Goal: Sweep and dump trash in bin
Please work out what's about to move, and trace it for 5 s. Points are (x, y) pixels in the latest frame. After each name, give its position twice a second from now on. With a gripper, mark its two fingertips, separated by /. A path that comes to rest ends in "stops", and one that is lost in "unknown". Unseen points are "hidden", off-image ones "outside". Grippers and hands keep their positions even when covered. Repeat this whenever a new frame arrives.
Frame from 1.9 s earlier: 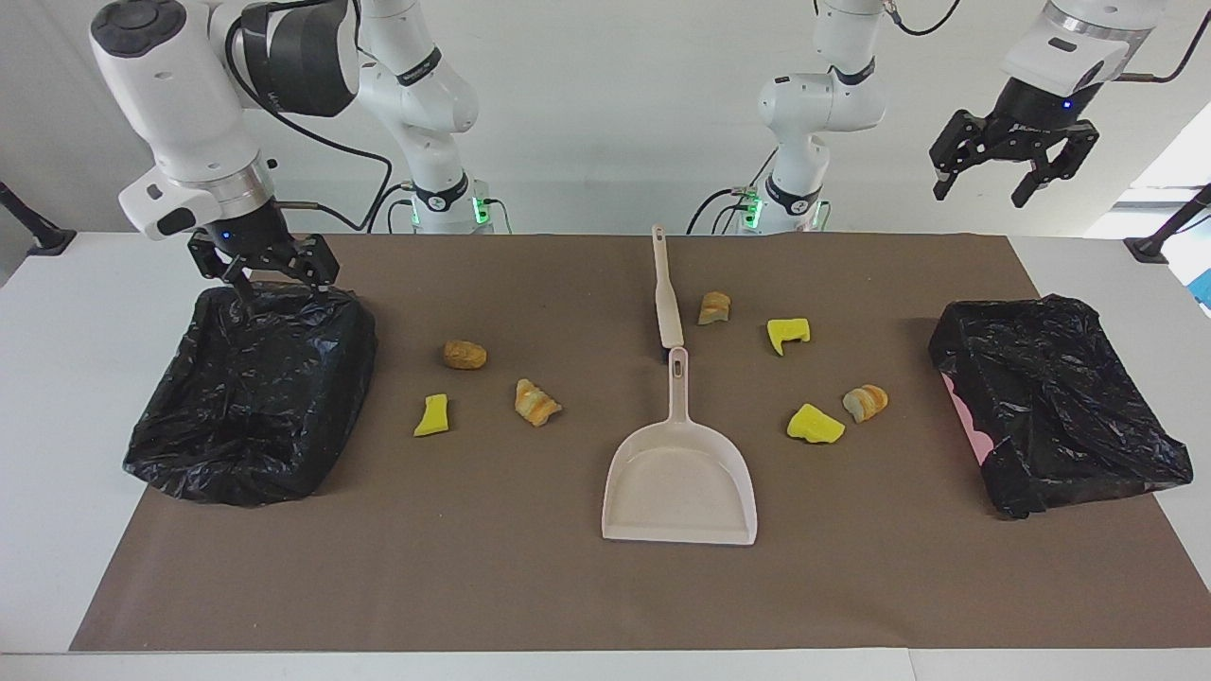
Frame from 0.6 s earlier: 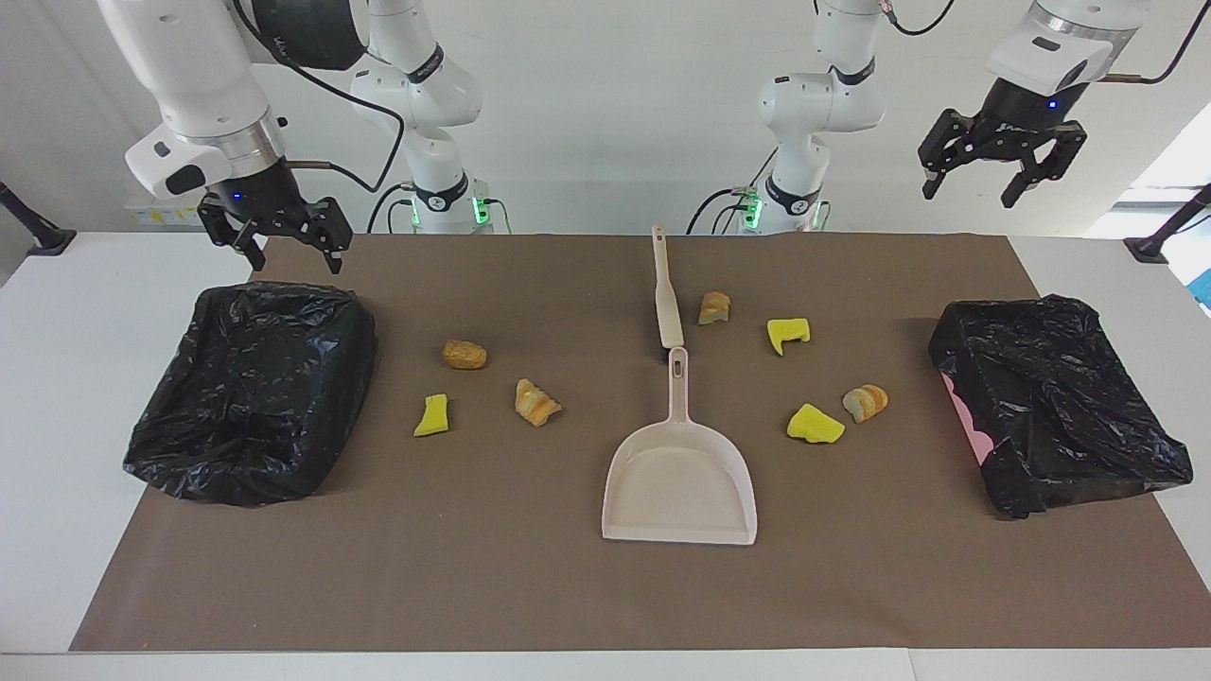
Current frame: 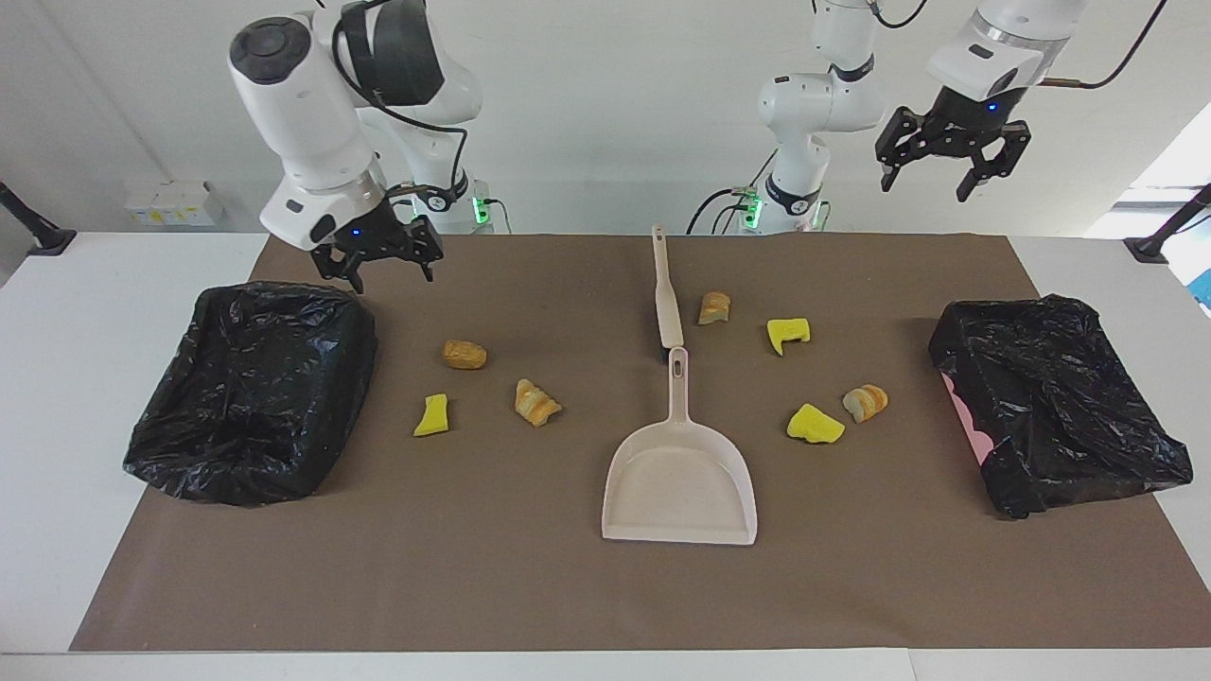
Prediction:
beige dustpan: (679, 473) (679, 473) (679, 473) (679, 473) (679, 473) (679, 473) (666, 480) (638, 472) (634, 421) (622, 368) (619, 346)
beige hand brush: (666, 297) (666, 297) (666, 297) hidden hidden hidden hidden (708, 289) (769, 306) (843, 327) (868, 334)
robot's left gripper: (889, 186)/(959, 195) (802, 178)/(863, 184) (703, 214)/(756, 217) (660, 233)/(708, 234) (640, 262)/(684, 261) (651, 263)/(675, 262) (658, 259)/(670, 258) (680, 244)/(693, 241) (737, 260)/(749, 256) (803, 284)/(815, 278) (837, 290)/(850, 285)
robot's right gripper: (367, 290)/(430, 278) (475, 317)/(534, 308) (543, 351)/(602, 347) (617, 387)/(673, 385) (649, 395)/(701, 393) (660, 396)/(686, 396) (648, 398)/(666, 397) (588, 398)/(606, 391) (564, 370)/(575, 357) (553, 352)/(556, 337) (553, 340)/(552, 325)

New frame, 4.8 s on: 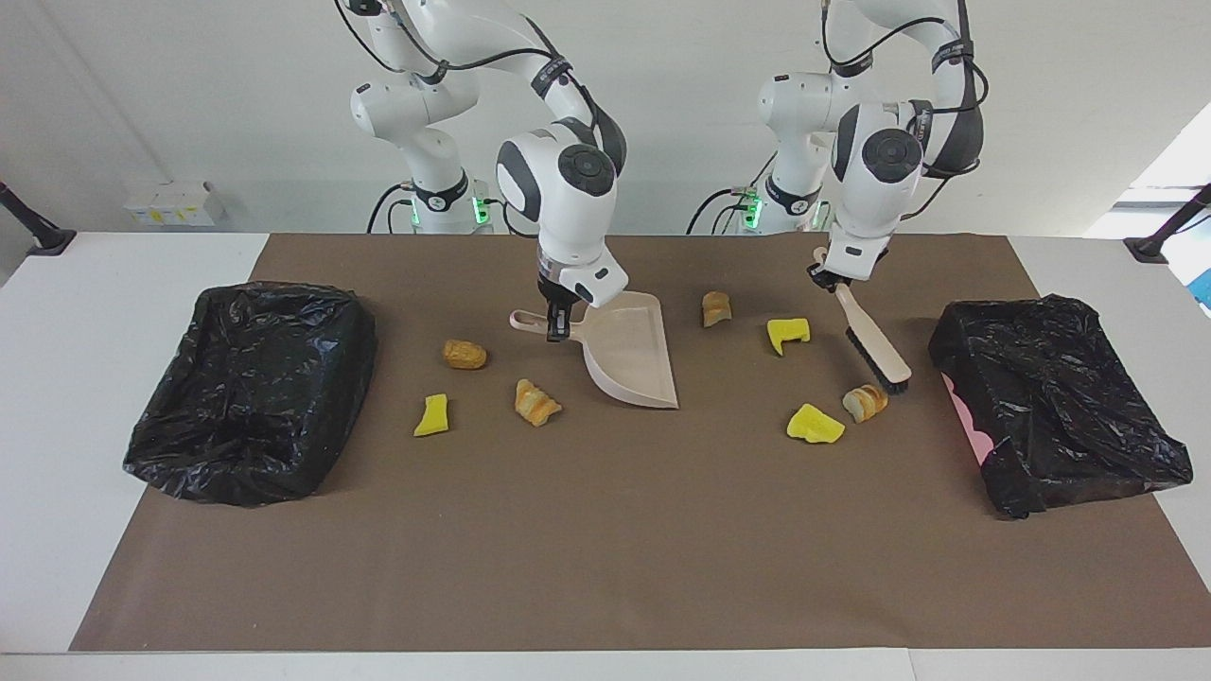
beige dustpan: (619, 346) (619, 346) (625, 341) (630, 337) (629, 337) (631, 333) (632, 322) (630, 308) (623, 306) stops
beige hand brush: (867, 333) (870, 337) (831, 338) (785, 336) (750, 329) (756, 314) (755, 294) (735, 282) (730, 284) (721, 286) (692, 290)
notched yellow sponge piece: (787, 333) (787, 333) (777, 330) (757, 322) (726, 312) (722, 313) (725, 314) (724, 314) (719, 316) (709, 318) (677, 321)
wide yellow sponge piece: (814, 426) (814, 426) (803, 438) (795, 448) stops
short croissant piece: (715, 306) (715, 306) (715, 306) (713, 305) (704, 301) (700, 299) (700, 299) (700, 299) (700, 299) (694, 300) (670, 300)
pale croissant piece: (865, 401) (865, 401) (828, 411) (802, 419) stops
robot's left gripper: (832, 289)/(844, 284) (838, 294)/(850, 289) (817, 297)/(831, 294) (774, 289)/(788, 289) (739, 281)/(752, 281) (731, 271)/(744, 268) (729, 243)/(740, 238) (700, 243)/(711, 238) (696, 246)/(707, 241) (695, 247)/(706, 243) (668, 247)/(680, 245)
robot's right gripper: (553, 340)/(553, 326) (554, 344)/(554, 329) (562, 337)/(561, 323) (565, 334)/(565, 320) (564, 335)/(564, 321) (562, 333)/(562, 320) (568, 322)/(568, 309) (563, 317)/(561, 305) (556, 314)/(554, 301) (549, 306)/(548, 294) (557, 304)/(557, 292)

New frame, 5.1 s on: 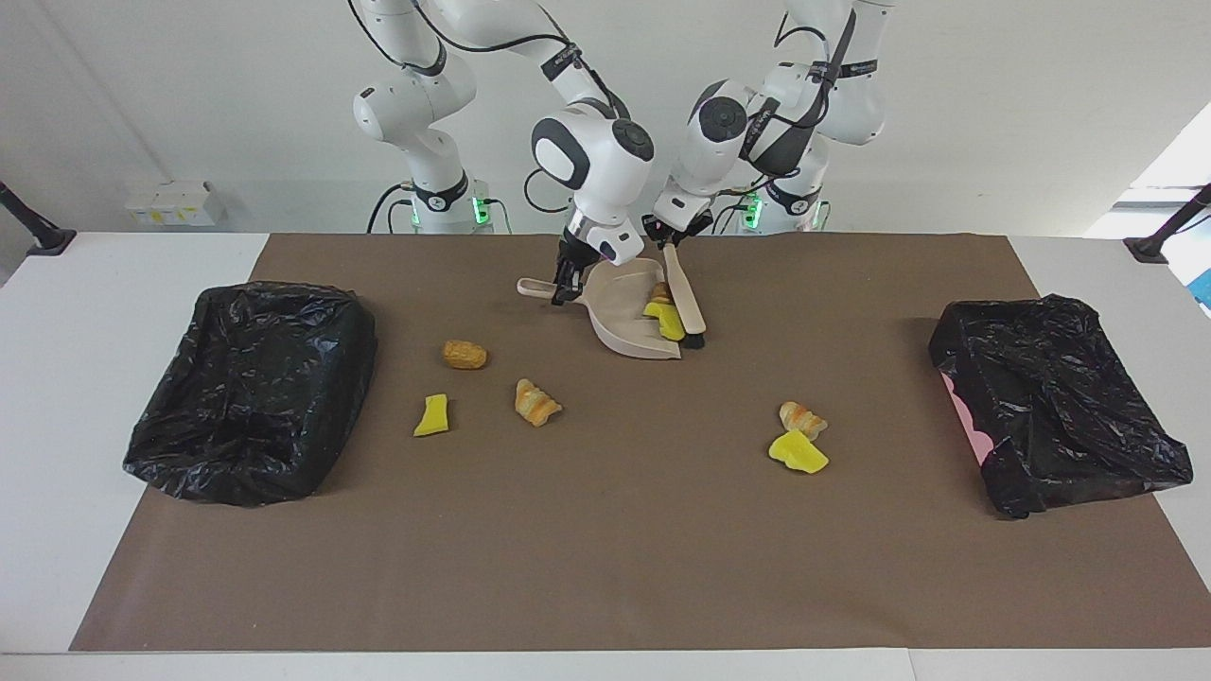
beige dustpan: (621, 305) (624, 311) (623, 319) (634, 343) (640, 364) (645, 371) stops
beige hand brush: (681, 291) (668, 291) (706, 306) (775, 364) (844, 405) (858, 422) (824, 404) (766, 378) (723, 352) (706, 330) (702, 314)
notched yellow sponge piece: (664, 320) (641, 326) (642, 335) (651, 360) (657, 379) (660, 386) (656, 386) (653, 385) (647, 385) (640, 387) (637, 390)
wide yellow sponge piece: (797, 452) (797, 452) (797, 452) (797, 452) (797, 452) (795, 451) (769, 441) (722, 428) (689, 420) (679, 417) (674, 416)
short croissant piece: (660, 297) (625, 303) (629, 310) (640, 331) (646, 349) (649, 356) (646, 356) (644, 356) (641, 355) stops
pale croissant piece: (802, 420) (802, 420) (802, 420) (802, 420) (802, 420) (801, 420) (782, 414) (733, 395) (693, 375) (676, 361) (666, 358)
robot's left gripper: (660, 247)/(672, 246) (648, 240)/(660, 239) (690, 254)/(703, 254) (765, 310)/(779, 310) (845, 348)/(860, 351) (865, 368)/(879, 371) (839, 355)/(853, 359) (777, 329)/(790, 333) (712, 301)/(724, 306) (695, 278)/(707, 281) (708, 263)/(721, 266)
robot's right gripper: (557, 304)/(557, 292) (560, 306)/(560, 294) (559, 313)/(560, 301) (565, 336)/(566, 323) (573, 348)/(576, 335) stops

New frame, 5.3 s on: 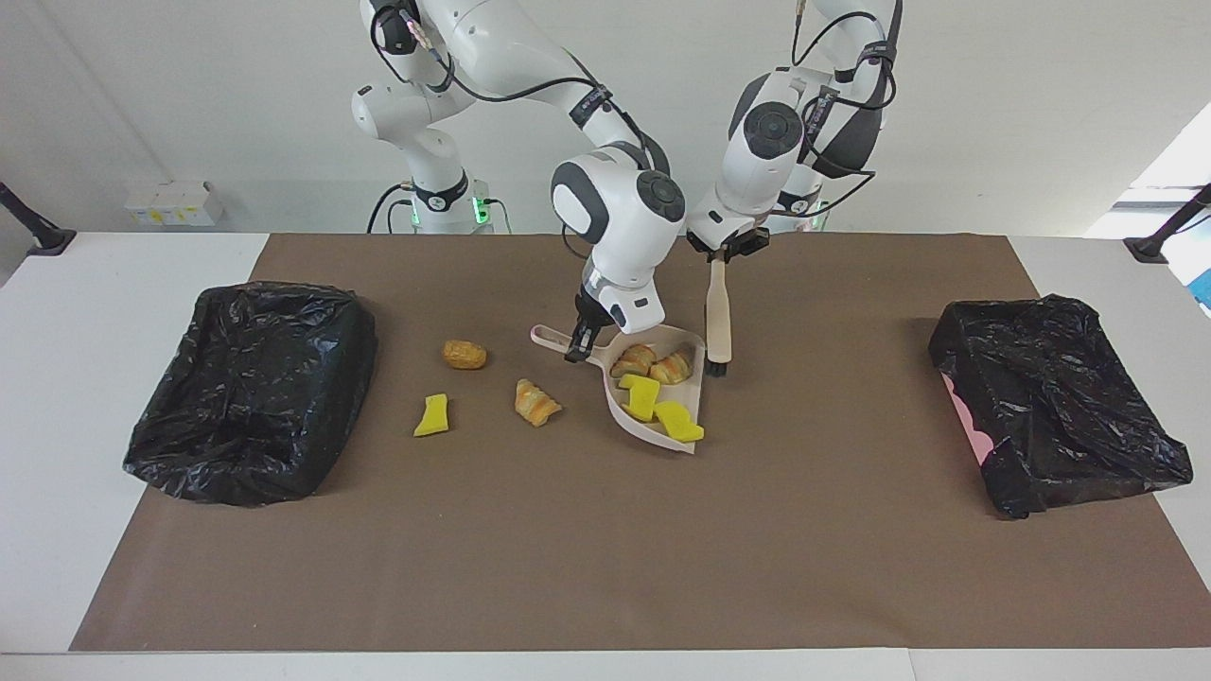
beige dustpan: (643, 380) (601, 375) (508, 369) (397, 362) (293, 353) (200, 344) (203, 335) (169, 313) (244, 325) (347, 355) (437, 386)
beige hand brush: (717, 310) (722, 308) (685, 275) (666, 262) stops
notched yellow sponge piece: (640, 395) (600, 393) (510, 390) (400, 385) (295, 375) (202, 364) (236, 359) (253, 362) (245, 370) stops
wide yellow sponge piece: (677, 420) (645, 414) (557, 405) (446, 400) (340, 393) (247, 386) (278, 389) stops
short croissant piece: (634, 359) (589, 358) (500, 352) (396, 345) (295, 337) (205, 328) (240, 325) (273, 341) hidden (269, 344) (269, 344)
pale croissant piece: (670, 369) (629, 357) (542, 347) (439, 338) (339, 334) (250, 331) (283, 337) (313, 355) stops
robot's left gripper: (711, 259)/(725, 260) (708, 258)/(721, 257) (671, 231)/(684, 230) (652, 223)/(663, 222) (647, 222)/(661, 221) (641, 253)/(685, 253) (716, 272)/(771, 279) (851, 205)/(918, 215) (931, 168)/(1005, 174) (959, 176)/(1033, 185) (969, 160)/(1044, 170)
robot's right gripper: (570, 360)/(574, 347) (521, 368)/(524, 353) (419, 376)/(422, 359) (303, 374)/(307, 356) (159, 350)/(166, 332) (88, 332)/(95, 315) (107, 297)/(115, 281) (62, 259)/(73, 243) (137, 283)/(147, 268) (253, 322)/(263, 307) (357, 351)/(369, 339)

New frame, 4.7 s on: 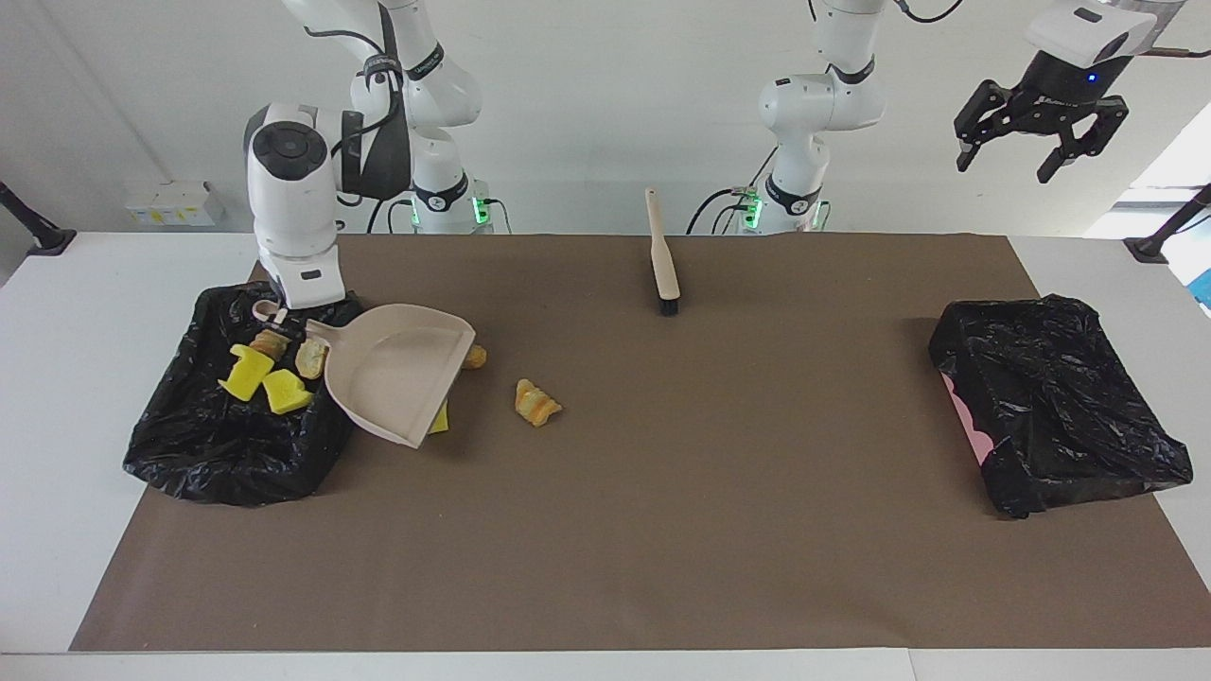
beige dustpan: (388, 367) (466, 397) (527, 415) (598, 427) (660, 437) stops
beige hand brush: (662, 259) (662, 259) (662, 259) hidden hidden hidden (662, 259) (662, 259) hidden hidden (631, 265)
robot's left gripper: (967, 167)/(1042, 176) (969, 160)/(1044, 170) (969, 160)/(1044, 170) (969, 160)/(1044, 170) (966, 157)/(1041, 166) (958, 149)/(1035, 159) (856, 227)/(927, 239) (723, 294)/(785, 305) (639, 348)/(692, 354) (639, 353)/(689, 356) (647, 358)/(676, 359)
robot's right gripper: (297, 338)/(307, 324) (390, 349)/(405, 339) (495, 345)/(512, 340) (624, 359)/(641, 359) (645, 365)/(673, 365) (638, 333)/(688, 332) (646, 277)/(692, 274) (627, 241)/(670, 237) (634, 227)/(669, 223) (648, 223)/(659, 223) (631, 232)/(643, 233)

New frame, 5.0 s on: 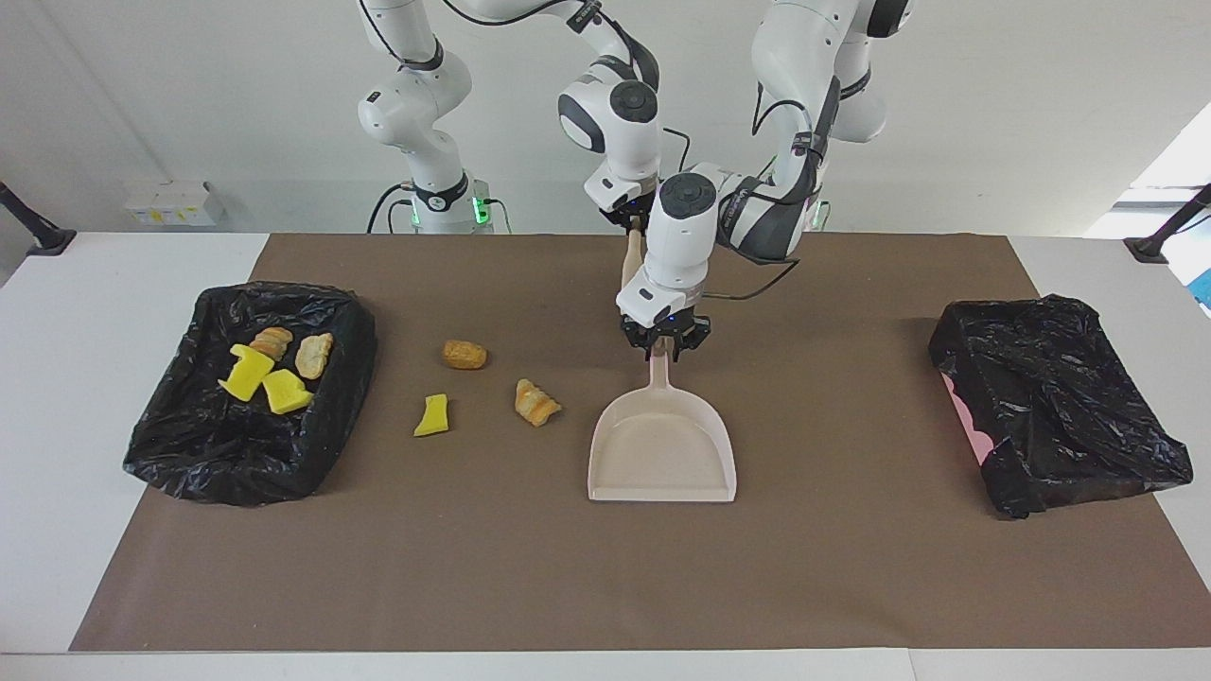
beige dustpan: (660, 437) (660, 433) (655, 422) (655, 394) (658, 383) (653, 372) (649, 370) (647, 368) (649, 363) (652, 353) (653, 344)
beige hand brush: (632, 265) (569, 294) (476, 344) (398, 369) (430, 383) (498, 386) (574, 369) (611, 358) (557, 351) (505, 329) (519, 315)
small yellow sponge piece: (433, 416) (433, 416) (433, 416) (435, 416) (450, 416) (521, 416) (601, 388) (646, 373) (649, 370) (652, 360) (652, 350)
striped croissant piece: (536, 403) (536, 403) (536, 403) (536, 403) (536, 403) (543, 400) (609, 364) (644, 344) (647, 341) (651, 332) (652, 323)
brown oval bread roll: (464, 354) (464, 354) (464, 354) (464, 354) (469, 354) (514, 353) (546, 348) (564, 344) stops
robot's left gripper: (647, 358)/(676, 358) (652, 356)/(669, 357) (682, 340)/(698, 346) (712, 328)/(725, 339) (730, 333)/(739, 345) (723, 328)/(730, 341) (718, 331)/(724, 344) (718, 331)/(724, 344) (724, 335)/(728, 348) (728, 328)/(731, 341) (727, 319)/(730, 332)
robot's right gripper: (631, 232)/(643, 233) (572, 243)/(585, 244) (483, 292)/(497, 294) (406, 315)/(420, 317) (436, 333)/(449, 334) (488, 339)/(501, 338) (567, 324)/(580, 321) (596, 316)/(609, 313) (544, 302)/(557, 301) (498, 280)/(511, 280) (505, 264)/(518, 264)

